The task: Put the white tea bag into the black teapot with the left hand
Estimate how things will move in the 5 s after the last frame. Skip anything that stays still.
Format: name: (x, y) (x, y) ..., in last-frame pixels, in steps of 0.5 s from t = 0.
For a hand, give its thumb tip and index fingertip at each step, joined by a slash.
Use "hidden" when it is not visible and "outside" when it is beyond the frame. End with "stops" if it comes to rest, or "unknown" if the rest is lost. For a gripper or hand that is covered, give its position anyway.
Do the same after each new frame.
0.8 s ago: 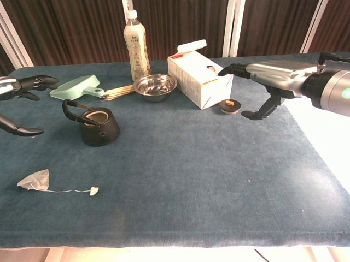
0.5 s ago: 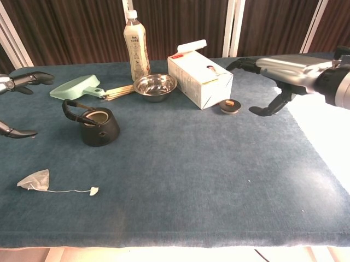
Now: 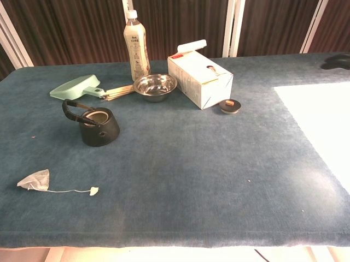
white tea bag: (37, 181) (37, 181) (37, 181) (37, 181) (37, 181) (37, 181) (37, 181) (39, 177) (64, 116) (67, 102) (72, 105)
left robot hand: outside (33, 207)/(45, 169) (66, 198)/(73, 169) (92, 193)/(96, 173) (97, 198)/(102, 182) (96, 190)/(98, 183) (90, 183)/(90, 180) (67, 141)/(66, 137) (31, 54)/(29, 49) (33, 30)/(31, 24) (44, 36)/(42, 31)

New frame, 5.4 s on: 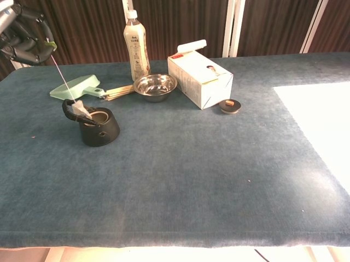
white tea bag: (80, 110) (77, 115) (82, 114) (98, 114) (94, 117) (94, 117) (94, 118) (94, 118) (97, 119) (101, 120) (103, 121)
left robot hand: (52, 47)/(51, 42) (69, 54)/(68, 49) (85, 52)/(83, 47) (97, 61)/(97, 56) (99, 97)/(98, 93) (106, 126)/(113, 100) (99, 127)/(111, 102) (82, 115)/(92, 115) (86, 117)/(94, 121) (88, 109)/(97, 104) outside

